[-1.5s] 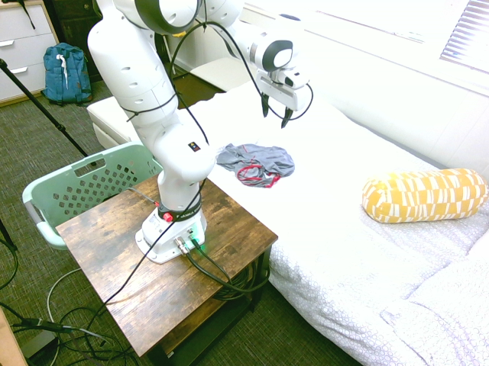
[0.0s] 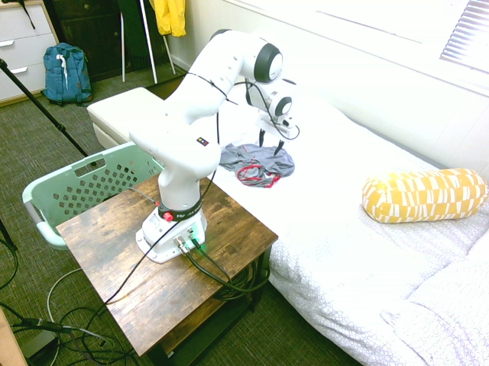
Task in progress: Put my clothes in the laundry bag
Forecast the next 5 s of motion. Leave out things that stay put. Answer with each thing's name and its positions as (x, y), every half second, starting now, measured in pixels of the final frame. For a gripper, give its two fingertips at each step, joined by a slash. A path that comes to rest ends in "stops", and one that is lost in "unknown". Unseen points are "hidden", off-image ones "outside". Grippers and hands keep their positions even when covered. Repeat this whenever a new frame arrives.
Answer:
grey garment with red trim: (257, 163) (257, 163) (257, 163) (257, 163) (257, 163) (257, 163) (259, 158) (254, 133) (215, 109) (153, 126) (124, 142)
robot gripper: (261, 147)/(274, 156) (251, 153)/(265, 161) (242, 159)/(256, 167) (239, 159)/(253, 167) (242, 160)/(250, 165) (247, 157)/(250, 159) (256, 135)/(259, 137) (247, 87)/(251, 88) (202, 55)/(206, 56) (128, 76)/(132, 77) (95, 88)/(100, 89)

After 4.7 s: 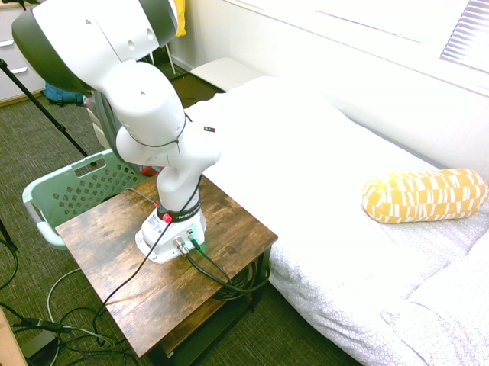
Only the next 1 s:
grey garment with red trim: (124, 133) (124, 151) (134, 194)
robot gripper: (93, 85)/(98, 87) (97, 89)/(102, 90) (92, 92)/(109, 87)

